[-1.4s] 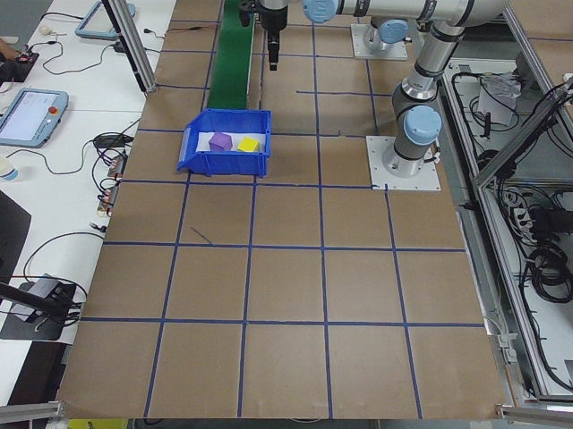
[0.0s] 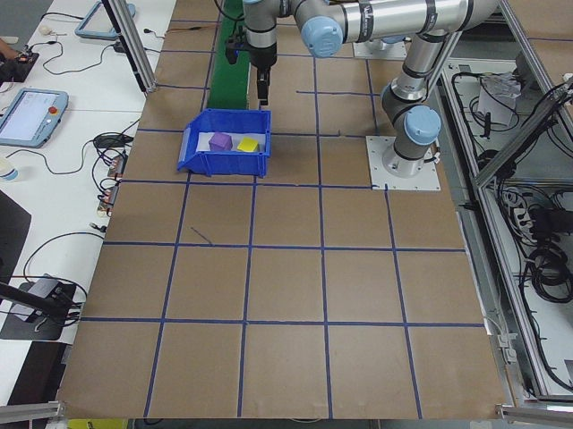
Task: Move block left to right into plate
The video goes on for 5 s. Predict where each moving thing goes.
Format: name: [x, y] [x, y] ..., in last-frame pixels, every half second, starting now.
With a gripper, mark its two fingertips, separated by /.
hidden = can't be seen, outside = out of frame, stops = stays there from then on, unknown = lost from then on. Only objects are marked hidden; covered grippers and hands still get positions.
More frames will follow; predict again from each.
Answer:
yellow block: [248, 146] [248, 146] [248, 146] [248, 146] [248, 146] [248, 146] [248, 145] [249, 145] [246, 141] [240, 123] [233, 102]
black two-finger gripper: [263, 105]/[263, 100] [253, 114]/[259, 105] [244, 122]/[255, 110] [236, 131]/[253, 115] [237, 138]/[253, 123] [237, 146]/[253, 130] [238, 150]/[253, 135] [238, 153]/[252, 139] [237, 147]/[249, 134] [233, 128]/[243, 116] [227, 105]/[236, 94]

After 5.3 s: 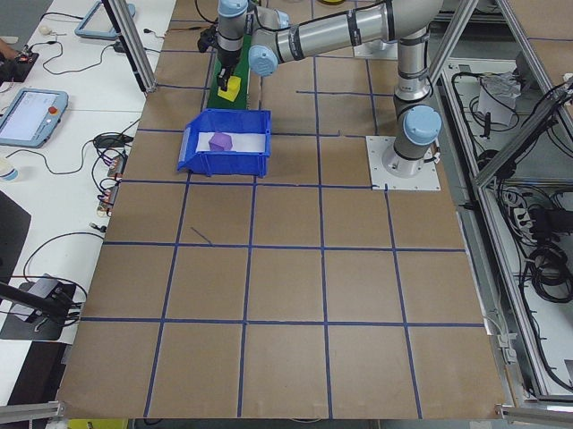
yellow block: [229, 88] [228, 88] [226, 89] [225, 88] [225, 84] hidden hidden [227, 66] [228, 61] [229, 56] [230, 52]
purple block: [220, 143] [220, 143] [220, 143] [220, 143] [220, 143] [220, 143] [221, 143] [221, 141] [217, 136] [214, 132] [215, 116]
black two-finger gripper: [223, 90]/[232, 80] [220, 92]/[230, 82] [218, 94]/[227, 83] [214, 102]/[224, 90] [209, 126]/[221, 111] [210, 141]/[223, 125] [212, 148]/[225, 134] [212, 147]/[223, 134] [210, 141]/[220, 129] [208, 135]/[218, 125] [210, 119]/[219, 109]

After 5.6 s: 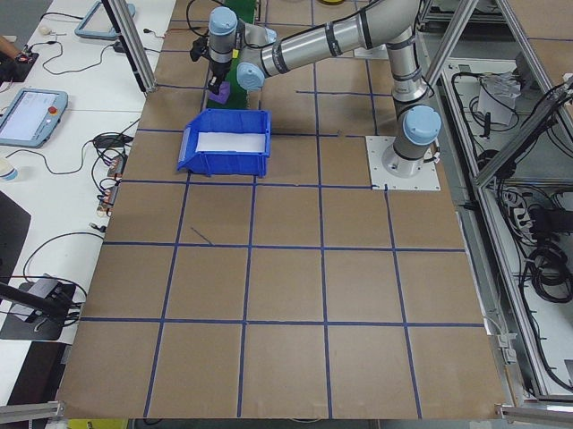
yellow block: [230, 46] [231, 42] [231, 37] [232, 32] [233, 27] [234, 23] [234, 19] [235, 14] [235, 11] [235, 7] hidden
purple block: [219, 92] [221, 89] [223, 86] [225, 82] [226, 76] [227, 70] [227, 65] [228, 59] [229, 55] [230, 50] [231, 45]
black two-finger gripper: [215, 94]/[223, 85] [229, 86]/[237, 75] [243, 79]/[250, 65] [255, 73]/[262, 58] [261, 74]/[267, 59] [266, 74]/[271, 61] [266, 77]/[272, 63] [267, 78]/[272, 66] [269, 77]/[272, 68] stops

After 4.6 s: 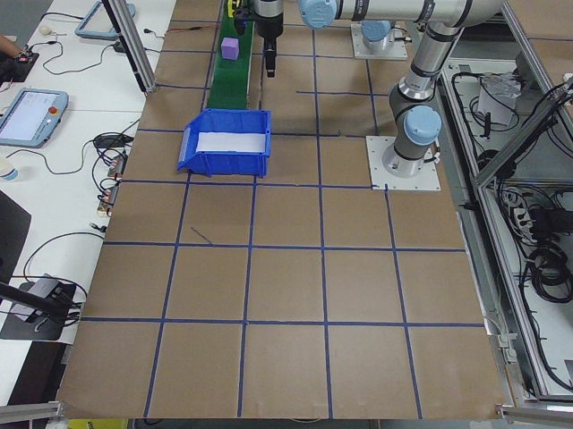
purple block: [230, 48] [231, 44] [231, 39] [232, 34] [232, 30] [233, 25] [234, 21] [234, 17] [235, 13] [236, 9] [236, 6]

